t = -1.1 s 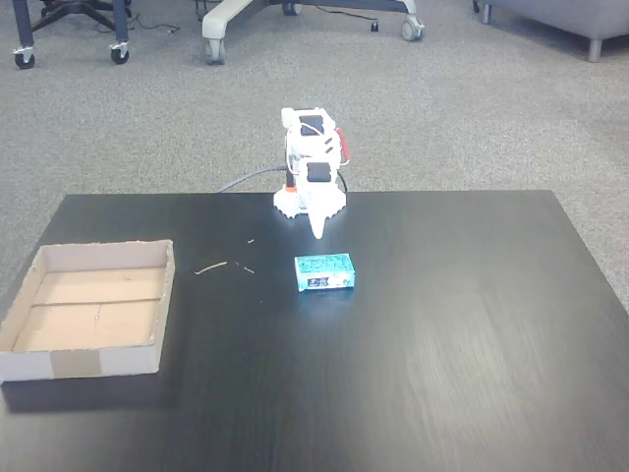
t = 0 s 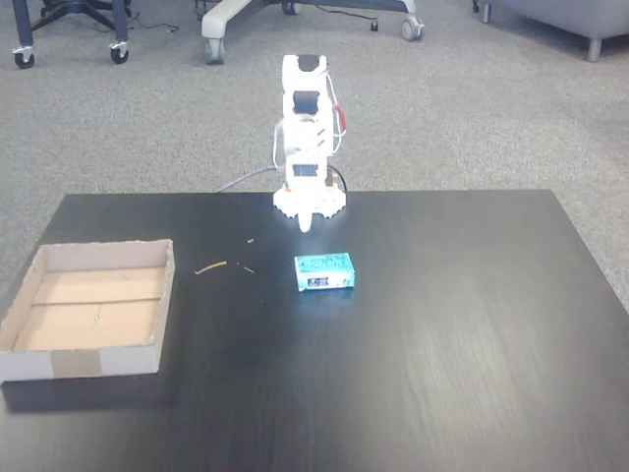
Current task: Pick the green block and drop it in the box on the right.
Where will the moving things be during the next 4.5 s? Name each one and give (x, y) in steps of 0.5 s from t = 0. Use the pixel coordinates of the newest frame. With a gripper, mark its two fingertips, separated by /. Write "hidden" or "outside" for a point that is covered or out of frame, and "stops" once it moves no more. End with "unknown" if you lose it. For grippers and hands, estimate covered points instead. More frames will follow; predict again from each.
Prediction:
teal green block: (324, 272) (246, 232) (167, 192) (103, 172) (96, 231) (89, 290) (87, 302) stops
white robot gripper: (305, 230)/(305, 227) (220, 200)/(234, 209) (135, 170)/(164, 190) (88, 147)/(124, 173) (188, 150)/(207, 165) (288, 154)/(291, 157) (310, 235)/(310, 233) (312, 238)/(312, 235) (327, 236)/(326, 234) (324, 237)/(324, 234)

